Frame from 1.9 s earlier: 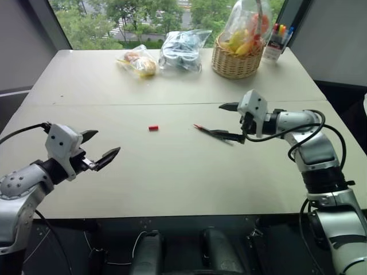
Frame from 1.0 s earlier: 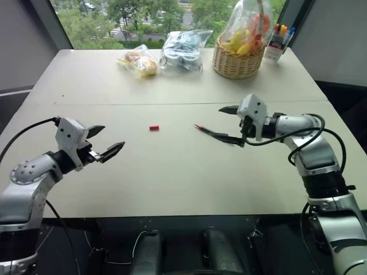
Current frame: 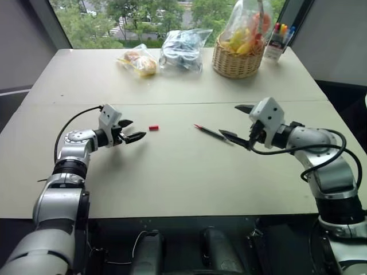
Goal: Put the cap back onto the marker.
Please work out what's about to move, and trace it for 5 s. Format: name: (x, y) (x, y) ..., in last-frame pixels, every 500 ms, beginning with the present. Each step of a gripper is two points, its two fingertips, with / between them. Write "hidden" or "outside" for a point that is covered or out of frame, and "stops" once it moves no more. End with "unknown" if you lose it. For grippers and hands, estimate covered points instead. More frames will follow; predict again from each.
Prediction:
red marker cap: (154, 128) (154, 128) (154, 127) (156, 126) (156, 125) (151, 121) (143, 132) (140, 134) (149, 137) (159, 135) (166, 136)
black marker with red tip: (214, 135) (214, 135) (214, 135) (214, 135) (214, 135) (214, 135) (214, 135) (214, 135) (212, 136) (211, 134) (206, 134)
left gripper: (134, 121)/(147, 133) (146, 121)/(158, 134) (150, 123)/(160, 134) (153, 126)/(156, 129) (153, 125)/(156, 128) (148, 122)/(151, 125) (141, 133)/(143, 136) (138, 136)/(141, 139) (146, 138)/(149, 141) (156, 135)/(158, 139) (164, 135)/(165, 139)
right gripper: (234, 107)/(218, 129) (240, 111)/(222, 133) (245, 110)/(225, 131) (247, 110)/(227, 132) (245, 112)/(225, 133) (228, 122)/(213, 140) (217, 124)/(206, 140) (215, 126)/(205, 140) (212, 131)/(207, 139) (209, 132)/(208, 136) (204, 131)/(203, 135)

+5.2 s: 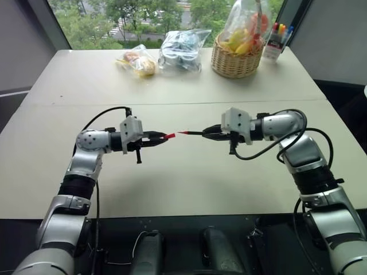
red marker cap: (169, 136) (169, 138) (169, 141) (169, 140) (170, 140) (172, 139) (174, 143) (173, 146) (173, 144) (173, 142) (182, 138)
black marker with red tip: (204, 133) (203, 136) (202, 137) (202, 137) (202, 137) (200, 138) (197, 142) (196, 144) (194, 143) (193, 142) (202, 139)
left gripper: (167, 135)/(168, 139) (167, 137)/(168, 141) (166, 139)/(167, 144) (166, 139)/(167, 143) (168, 138)/(169, 143) (169, 137)/(170, 142) (171, 142)/(172, 146) (171, 143)/(171, 148) (171, 142)/(171, 146) (171, 139)/(171, 144) (162, 133)/(167, 147)
right gripper: (202, 131)/(201, 135) (201, 133)/(201, 137) (201, 135)/(200, 139) (201, 135)/(200, 139) (200, 135)/(200, 140) (199, 136)/(198, 140) (197, 139)/(196, 144) (195, 142)/(195, 146) (193, 140)/(193, 146) (193, 139)/(192, 144) (201, 136)/(200, 141)

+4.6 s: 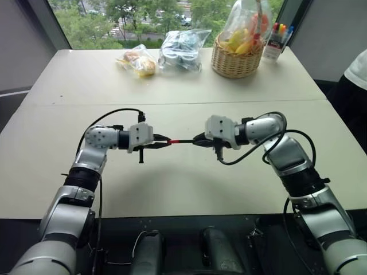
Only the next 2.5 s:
red marker cap: (173, 142) (184, 137) (214, 127) (268, 116) (278, 122) (276, 123)
black marker with red tip: (193, 142) (204, 138) (231, 133) (279, 129) (286, 135) (283, 136)
left gripper: (171, 139)/(171, 144) (159, 131)/(165, 148) (155, 126)/(165, 149) (163, 124)/(174, 146) (167, 124)/(177, 146) (168, 125)/(177, 148)
right gripper: (193, 139)/(192, 144) (203, 136)/(202, 140) (230, 130)/(229, 133) (277, 123)/(274, 126) (285, 129)/(282, 131) (292, 127)/(276, 134)

